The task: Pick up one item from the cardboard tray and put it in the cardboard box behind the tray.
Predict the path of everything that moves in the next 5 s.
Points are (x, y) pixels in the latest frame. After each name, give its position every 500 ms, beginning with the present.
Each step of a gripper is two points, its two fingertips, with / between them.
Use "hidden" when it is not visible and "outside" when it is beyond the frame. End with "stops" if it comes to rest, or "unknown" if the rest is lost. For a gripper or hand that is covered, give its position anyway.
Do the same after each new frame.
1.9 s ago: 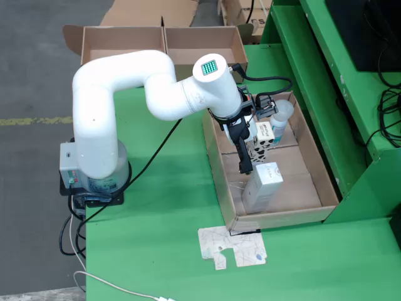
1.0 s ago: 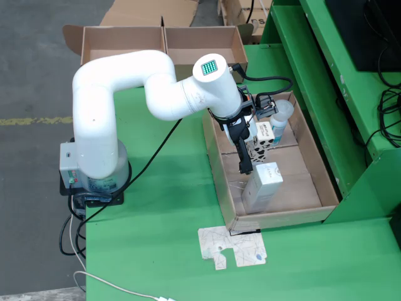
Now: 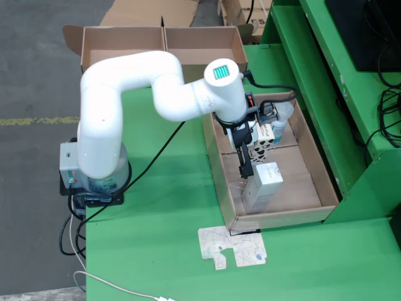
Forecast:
black two-finger gripper: (246, 177)/(240, 139) (242, 184)/(239, 145) (247, 183)/(243, 144) (259, 182)/(252, 143) (284, 180)/(272, 141) (298, 173)/(286, 135) (308, 170)/(295, 133) (309, 174)/(297, 136) (308, 177)/(296, 139) (308, 179)/(296, 141) (301, 178)/(289, 140)

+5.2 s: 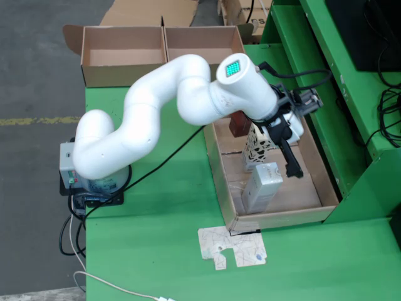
black two-finger gripper: (296, 177)/(284, 139) (280, 181)/(268, 142) (275, 187)/(264, 148) (276, 189)/(264, 150) (278, 192)/(267, 153) (279, 195)/(268, 156) (279, 199)/(268, 159) (279, 200)/(268, 162) (280, 201)/(269, 162) stops

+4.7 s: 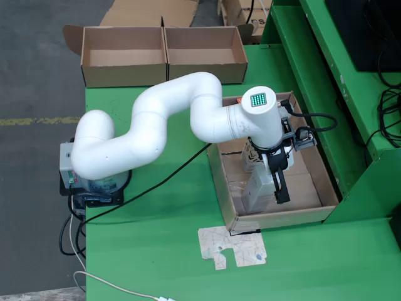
black two-finger gripper: (282, 203)/(271, 164) (281, 203)/(269, 164) (280, 204)/(269, 165) (279, 204)/(268, 166) (278, 204)/(267, 166) (281, 204)/(269, 165) (280, 204)/(269, 165) (280, 204)/(268, 165) (278, 201)/(268, 167) (276, 196)/(269, 171) (275, 193)/(269, 173)

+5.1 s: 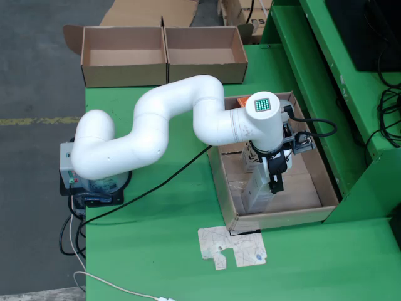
tall white carton: (262, 187) (262, 187) (262, 187) (262, 187) (262, 187) (262, 187) (262, 187) (262, 187) (261, 182) (261, 177) (262, 173)
black two-finger gripper: (275, 193)/(269, 174) (275, 193)/(269, 174) (275, 193)/(269, 174) (275, 193)/(269, 174) (275, 193)/(269, 174) (275, 193)/(269, 174) (275, 193)/(269, 174) (275, 191)/(269, 173) (274, 186)/(269, 168) (274, 181)/(268, 163) (274, 176)/(268, 158)

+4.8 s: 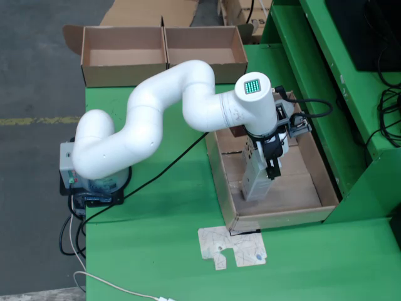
tall white carton: (261, 174) (265, 170) (271, 165) (270, 160) (267, 151) (258, 142) (247, 135) (239, 121) (228, 107) (216, 95) (208, 84)
black two-finger gripper: (273, 178)/(268, 160) (275, 173)/(270, 155) (278, 167)/(273, 150) (277, 161)/(272, 144) (273, 151)/(268, 134) (264, 141)/(258, 124) (254, 133)/(248, 116) (247, 118)/(239, 103) (239, 103)/(227, 90) (230, 90)/(216, 78) (223, 77)/(207, 67)

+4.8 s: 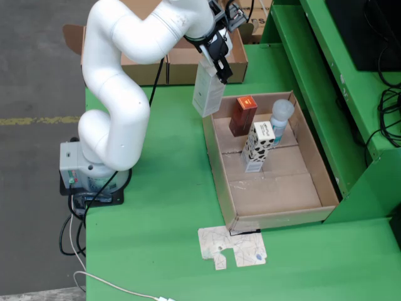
tall white carton: (209, 88) (206, 77) (203, 66) (194, 57) (185, 48) (178, 37) (170, 31) (160, 30) (156, 30) stops
black two-finger gripper: (224, 82)/(209, 71) (221, 71)/(205, 60) (217, 60)/(202, 50) (209, 50)/(193, 41) (201, 40)/(184, 31) (194, 29)/(176, 21) (186, 24)/(168, 16) (176, 22)/(157, 14) (171, 20)/(152, 14) (170, 17)/(151, 13) (167, 16)/(147, 13)

